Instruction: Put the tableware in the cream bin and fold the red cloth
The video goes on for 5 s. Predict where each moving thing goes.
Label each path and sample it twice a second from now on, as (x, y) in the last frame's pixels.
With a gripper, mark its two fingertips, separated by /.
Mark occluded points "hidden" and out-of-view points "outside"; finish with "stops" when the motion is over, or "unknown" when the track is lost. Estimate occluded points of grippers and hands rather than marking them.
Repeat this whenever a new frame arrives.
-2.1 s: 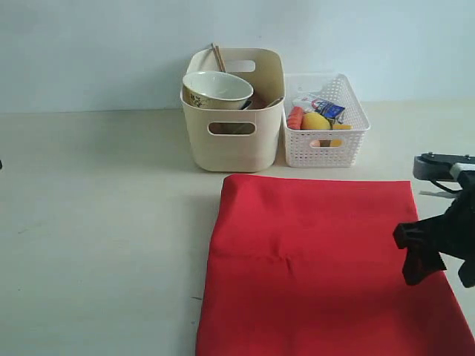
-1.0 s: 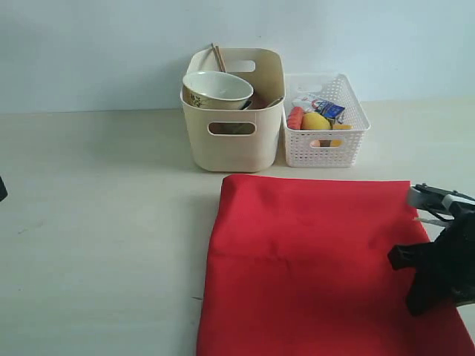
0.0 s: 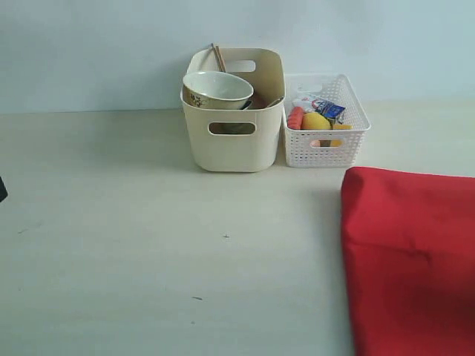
red cloth: (419, 261) (434, 238) (435, 214) (435, 202) (441, 197) (435, 184) (429, 171) (423, 159) (421, 154) stops
robot's left gripper: (1, 184)/(2, 184) (1, 184)/(2, 184) outside outside outside outside outside outside outside outside outside

